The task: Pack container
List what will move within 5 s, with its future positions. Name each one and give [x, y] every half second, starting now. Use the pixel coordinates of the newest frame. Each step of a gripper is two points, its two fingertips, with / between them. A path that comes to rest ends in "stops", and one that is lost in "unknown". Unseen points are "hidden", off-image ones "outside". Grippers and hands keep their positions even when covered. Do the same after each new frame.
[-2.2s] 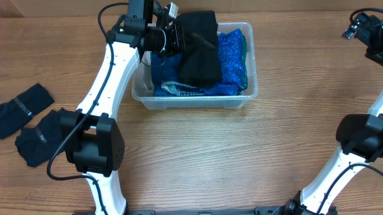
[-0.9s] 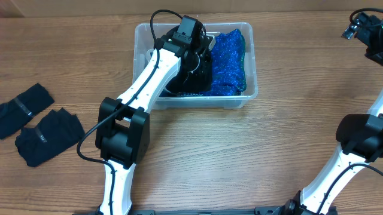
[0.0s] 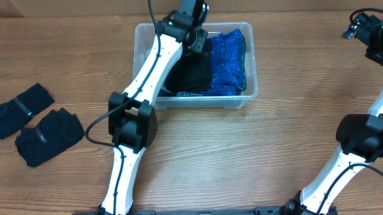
wide black cloth bundle: [50, 137] [50, 137] [50, 137] [50, 137] [50, 137] [50, 137] [55, 126] [90, 81] [145, 34] [174, 33] [172, 43]
robot's left gripper: [193, 36]/[196, 37] [191, 43]/[195, 44] [133, 41]/[138, 41] [47, 89]/[54, 86] [53, 138]/[73, 124] [65, 144]/[83, 133] [72, 132]/[73, 132] [92, 68]/[92, 68] [149, 16]/[149, 17] [157, 23]/[158, 23] [149, 21]/[153, 23]

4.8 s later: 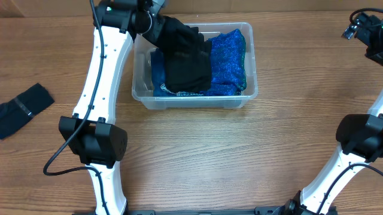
wide black cloth bundle: [174, 37] [169, 51] [168, 53] [168, 56] [160, 63] [156, 66] stops
robot's left gripper: [154, 22]/[154, 22] [149, 31]/[156, 34] [173, 29]/[174, 29] [169, 50]/[169, 50] [150, 66]/[150, 66] [153, 76]/[153, 76] [156, 54]/[156, 54] [166, 48]/[166, 48] [160, 75]/[160, 75] [156, 54]/[166, 56] [91, 44]/[105, 41]

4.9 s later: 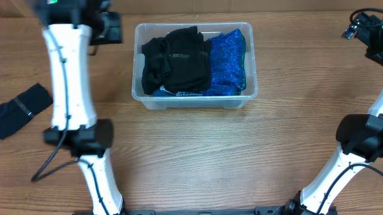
long black cloth bundle: [22, 110] [22, 110] [22, 110] [30, 101] [44, 86] [57, 71] [96, 46] [151, 16] [160, 17] [148, 18] [151, 17]
robot's left gripper: [107, 37]/[122, 36] [49, 94]/[68, 86] [34, 93]/[59, 84] [30, 106]/[53, 97] [37, 101]/[51, 97] [62, 79]/[63, 79] [98, 12]/[98, 12] outside outside outside outside

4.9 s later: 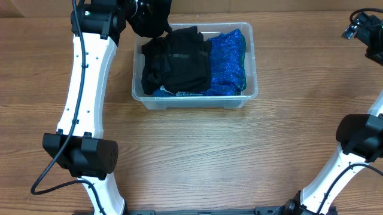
long black cloth bundle: [150, 16] [159, 21] [167, 54] [169, 61] [162, 62] [157, 62] stops
robot's left gripper: outside outside outside/[152, 0] [188, 48]/[191, 53] [177, 62]/[181, 65] [149, 66]/[153, 69] [164, 47]/[171, 51] [147, 45]/[155, 49] [147, 48]/[155, 52] [127, 41]/[161, 48] [130, 55]/[164, 57]

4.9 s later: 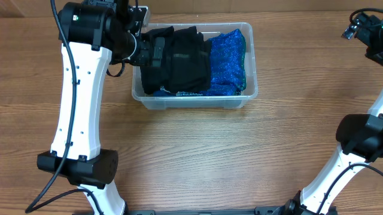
robot's left gripper: [131, 57]/[164, 58] [112, 13]/[155, 27] [114, 99]/[148, 108] [104, 124]/[136, 127] [99, 125]/[132, 127] stops
robot's right gripper: [344, 36]/[370, 55] [344, 36]/[370, 55] [344, 36]/[370, 55] [344, 36]/[370, 55] [344, 36]/[370, 55] [341, 35]/[367, 54] [322, 32]/[364, 40] [298, 100]/[334, 98] [293, 114]/[326, 113] [281, 120]/[311, 120] [277, 121]/[307, 120]

